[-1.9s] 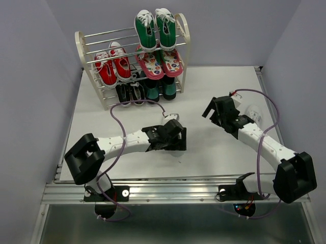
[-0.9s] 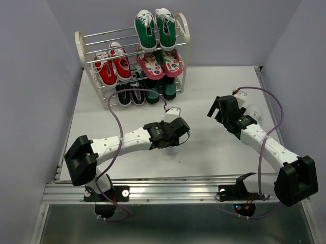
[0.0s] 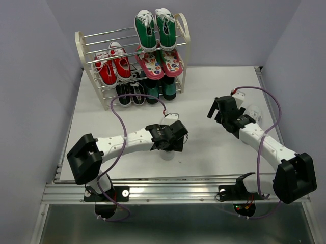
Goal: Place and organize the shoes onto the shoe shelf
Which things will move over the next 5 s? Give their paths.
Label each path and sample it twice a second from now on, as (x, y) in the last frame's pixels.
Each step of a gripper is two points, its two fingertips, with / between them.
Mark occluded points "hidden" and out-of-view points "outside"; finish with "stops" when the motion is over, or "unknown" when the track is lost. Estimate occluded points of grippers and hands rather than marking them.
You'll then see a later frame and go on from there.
white sneaker: (167, 139) (165, 132) (155, 93) (128, 32) (108, 30) (101, 40) (100, 44) stops
white sneaker: (251, 125) (251, 125) (251, 125) (251, 125) (251, 125) (251, 125) (251, 125) (252, 125) (235, 123) (196, 130) (188, 132)
robot's left gripper: (160, 144)/(178, 147) (165, 147)/(165, 147) (160, 113)/(161, 113) (136, 47)/(138, 47) (104, 51)/(106, 51) (94, 54)/(103, 52) (89, 52)/(109, 46) (114, 63)/(133, 60) (139, 106)/(154, 105) (139, 125)/(154, 123) (140, 127)/(154, 123)
robot's right gripper: (213, 113)/(229, 119) (212, 113)/(229, 120) (213, 113)/(229, 120) (213, 114)/(230, 120) (215, 113)/(232, 119) (214, 113)/(231, 118) (223, 113)/(240, 120) (244, 120)/(259, 131) (228, 122)/(228, 122) (178, 135)/(186, 135) (179, 134)/(196, 135)

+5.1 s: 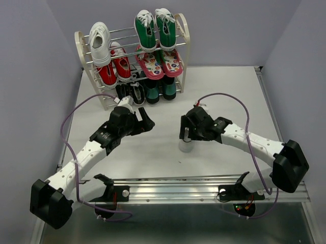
white sneaker: (188, 132) (188, 132) (188, 132) (183, 125) (158, 93) (123, 44) (128, 32) (126, 36) (126, 42) stops
robot's left gripper: (139, 127)/(154, 123) (139, 128)/(154, 125) (138, 127)/(152, 124) (137, 127)/(152, 123) (131, 127)/(146, 123) (128, 130)/(144, 125) (128, 130)/(143, 126) (128, 131)/(144, 126) (128, 131)/(144, 126) (130, 106)/(146, 101) (149, 67)/(166, 63)
robot's right gripper: (180, 136)/(197, 137) (178, 142)/(195, 144) (179, 137)/(196, 139) (189, 139)/(190, 139) (168, 105)/(169, 105) (133, 64)/(134, 63) (134, 50)/(137, 49) (128, 46)/(137, 44) (118, 49)/(137, 45) (130, 48)/(151, 43) (200, 57)/(221, 62)

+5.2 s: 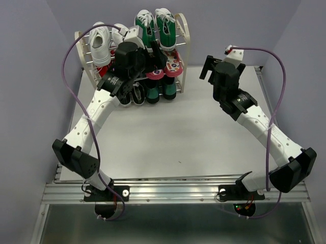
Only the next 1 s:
robot's left gripper: (148, 60)/(166, 57) (140, 58)/(158, 55) (128, 121)/(144, 115)
robot's right gripper: (208, 66)/(228, 71) (211, 73)/(230, 78) (213, 102)/(231, 109)

